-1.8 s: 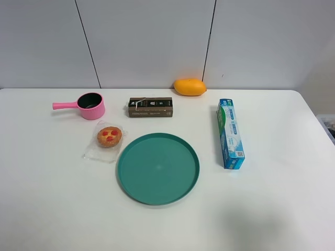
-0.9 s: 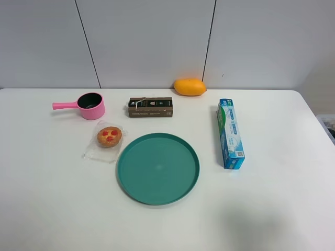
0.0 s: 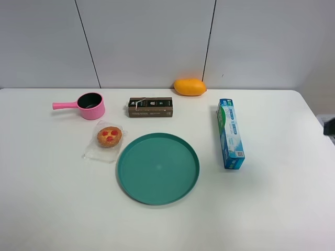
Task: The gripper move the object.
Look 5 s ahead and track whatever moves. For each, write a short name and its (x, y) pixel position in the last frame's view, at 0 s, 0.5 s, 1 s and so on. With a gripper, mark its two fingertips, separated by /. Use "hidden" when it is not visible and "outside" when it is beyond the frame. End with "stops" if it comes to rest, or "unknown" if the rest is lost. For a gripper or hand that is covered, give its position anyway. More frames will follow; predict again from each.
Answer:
blue toothpaste box: (230, 134) (230, 134) (230, 134) (230, 134) (232, 134) (241, 112) (216, 91) (137, 94) (85, 130) (82, 157) (81, 173)
black robot gripper: outside (270, 96)/(315, 100) (245, 113)/(284, 115) (220, 129)/(254, 131) (223, 132)/(242, 130) (229, 112)/(249, 109) (203, 93)/(223, 88) (125, 98)/(145, 92) (76, 135)/(93, 128) (73, 162)/(89, 154) (73, 178)/(88, 170)

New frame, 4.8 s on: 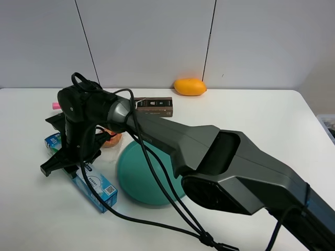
blue toothpaste box: (81, 172) (82, 174) (83, 176) stops
black robot gripper: (72, 177)/(87, 169) (74, 179)/(89, 171) (75, 181)/(90, 173) (76, 184)/(91, 175) (62, 179)/(89, 165) (50, 174)/(87, 155) outside outside (306, 27)/(334, 27) outside outside

